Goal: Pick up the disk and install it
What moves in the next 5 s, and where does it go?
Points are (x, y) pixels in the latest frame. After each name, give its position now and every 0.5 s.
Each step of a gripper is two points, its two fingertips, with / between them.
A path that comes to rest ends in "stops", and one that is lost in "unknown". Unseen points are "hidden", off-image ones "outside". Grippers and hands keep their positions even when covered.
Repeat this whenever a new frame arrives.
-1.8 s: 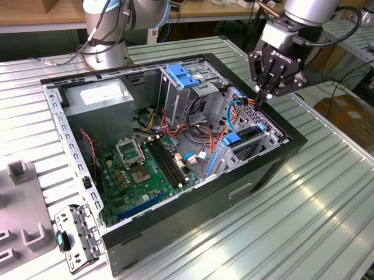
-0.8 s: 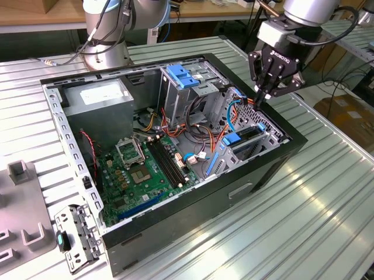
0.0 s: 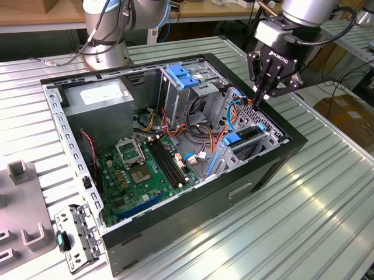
multicolored power cable: (238, 107) (238, 108) (238, 110) (238, 111) (238, 112) (238, 113) (237, 113) (238, 115) stops
gripper: (257, 102)/(259, 103) (254, 103)/(256, 105) (255, 106)/(258, 108) (253, 109)/(255, 110) (253, 113)/(256, 115) (252, 114)/(255, 116) (252, 115)/(254, 117) (251, 117)/(253, 119) (253, 119)/(255, 121) stops

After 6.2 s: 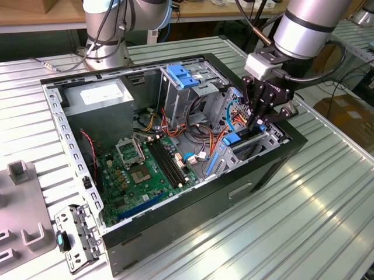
gripper: (251, 125)/(253, 127) (251, 125)/(253, 127) (253, 119)/(257, 124) (255, 120)/(256, 121) (256, 120)/(256, 120) (256, 120)/(256, 120) (255, 120)/(255, 120) (252, 121)/(252, 121) (253, 119)/(253, 119) (257, 111)/(258, 111) (256, 104)/(256, 105)

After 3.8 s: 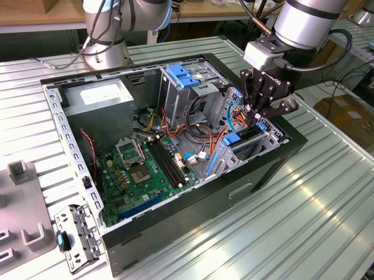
gripper: (252, 121)/(252, 121) (256, 114)/(256, 114) (258, 106)/(258, 107) (252, 101)/(252, 101) (248, 97)/(249, 98) (246, 96)/(247, 97) (244, 96)/(246, 97) (244, 95)/(246, 97) (243, 93)/(246, 95) (242, 96)/(244, 98) (246, 100)/(249, 102)

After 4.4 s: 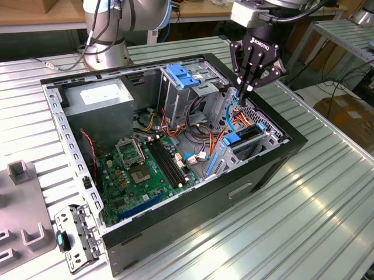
gripper: (242, 95)/(245, 97) (245, 99)/(247, 101) (247, 100)/(250, 102) (246, 100)/(252, 104) (247, 99)/(253, 102) (247, 99)/(252, 102) (245, 102)/(251, 105) (245, 103)/(250, 106) (246, 104)/(249, 105) (249, 107)/(251, 108) (248, 110)/(250, 111)

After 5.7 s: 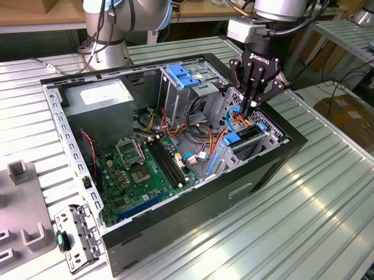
gripper: (246, 112)/(248, 113) (245, 113)/(247, 114) (245, 113)/(248, 115) (244, 112)/(246, 114) (242, 111)/(243, 113) (241, 112)/(243, 114) (245, 116)/(247, 118) (248, 120)/(250, 122) (247, 121)/(249, 123) (248, 122)/(250, 124) (248, 124)/(250, 126)

